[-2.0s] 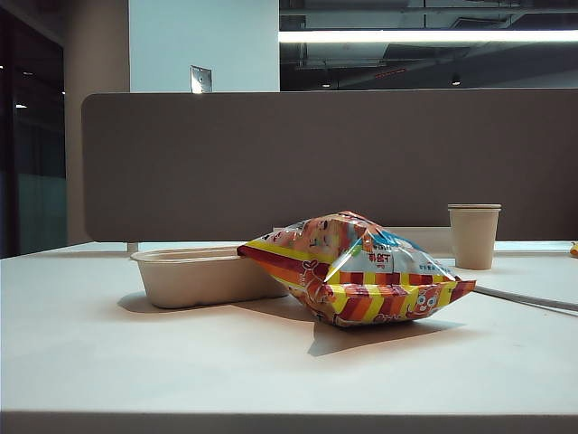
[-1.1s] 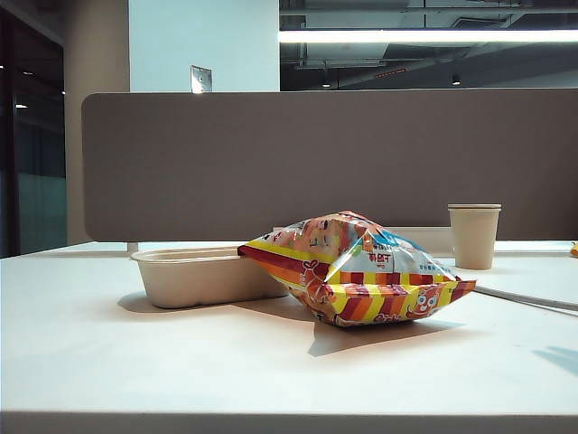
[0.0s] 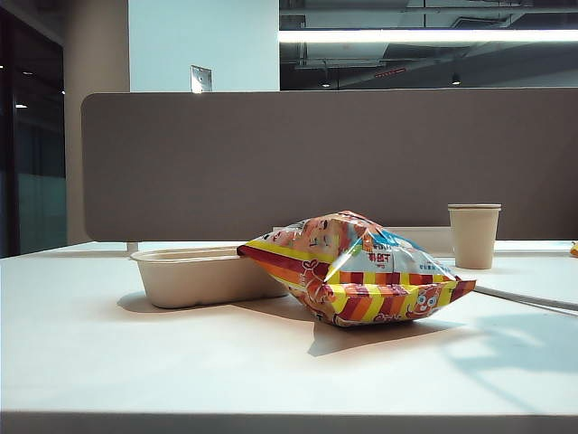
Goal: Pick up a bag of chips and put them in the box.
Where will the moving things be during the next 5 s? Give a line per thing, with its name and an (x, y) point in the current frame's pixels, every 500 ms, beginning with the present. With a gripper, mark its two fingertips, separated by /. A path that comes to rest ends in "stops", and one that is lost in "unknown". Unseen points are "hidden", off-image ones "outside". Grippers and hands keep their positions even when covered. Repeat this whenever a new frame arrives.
colorful bag of chips: (354, 269) (354, 269) (354, 269) (354, 270) (354, 270) (348, 272) (347, 267) (333, 188) (309, 169) (278, 184) (238, 188)
robot's left gripper: outside outside outside (40, 77)/outside (42, 75)/outside (39, 77)/(77, 2) stops
robot's right gripper: outside (345, 166)/(413, 174) (324, 200)/(390, 201) (312, 253)/(376, 253) (317, 287)/(382, 283) (333, 288)/(371, 285) (336, 282)/(372, 279) (336, 200)/(366, 200) (314, 153)/(336, 149) (297, 200)/(309, 187) (250, 197)/(259, 179)

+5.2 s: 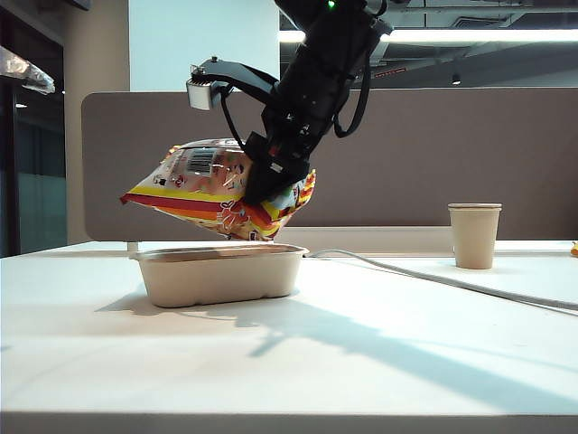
colorful bag of chips: (224, 189) (215, 194) (217, 198) (221, 201) (221, 210) (222, 217) (223, 219) (225, 223) (228, 229) stops
robot's left gripper: (40, 74)/(77, 2) (40, 74)/(77, 3) (40, 74)/(76, 3) (40, 74)/(76, 3) (40, 74)/(76, 3) (40, 74)/(76, 3) (40, 74)/(76, 3) (40, 74)/(76, 3) (41, 74)/(76, 3) (45, 69)/outside outside
robot's right gripper: (244, 207)/(253, 189) (236, 212)/(240, 191) (243, 215)/(245, 192) (247, 216)/(248, 194) (247, 235)/(247, 212) (247, 235)/(247, 212) (248, 233)/(248, 208) (248, 236)/(248, 207) (250, 226)/(250, 192) (226, 185)/(232, 153) outside

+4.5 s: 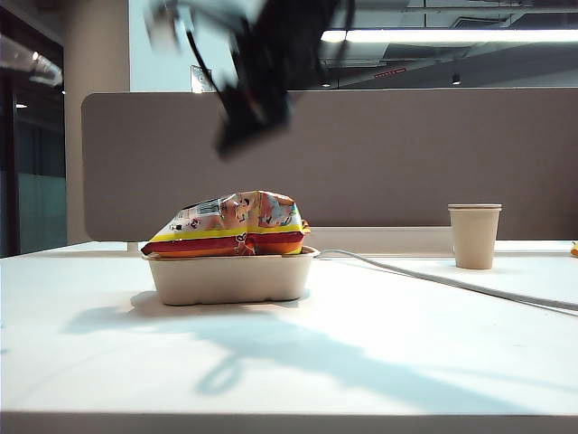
robot's left gripper: (48, 64)/outside outside outside outside outside outside outside outside outside outside outside
robot's right gripper: (212, 154)/(222, 124) outside outside outside outside outside outside (452, 149)/(457, 147) (403, 124)/(411, 124) (414, 177)/(417, 177) (430, 227)/(432, 226)

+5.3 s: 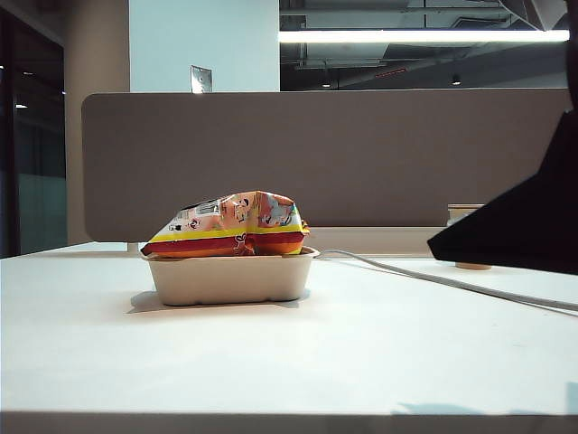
robot's right gripper: (435, 243)/(438, 242) (439, 249)/(442, 247) (450, 273)/(452, 271) (450, 273)/(452, 271) (450, 273)/(452, 271) (448, 218)/(451, 217) (486, 151)/(489, 151) (552, 151)/(555, 151) outside outside outside

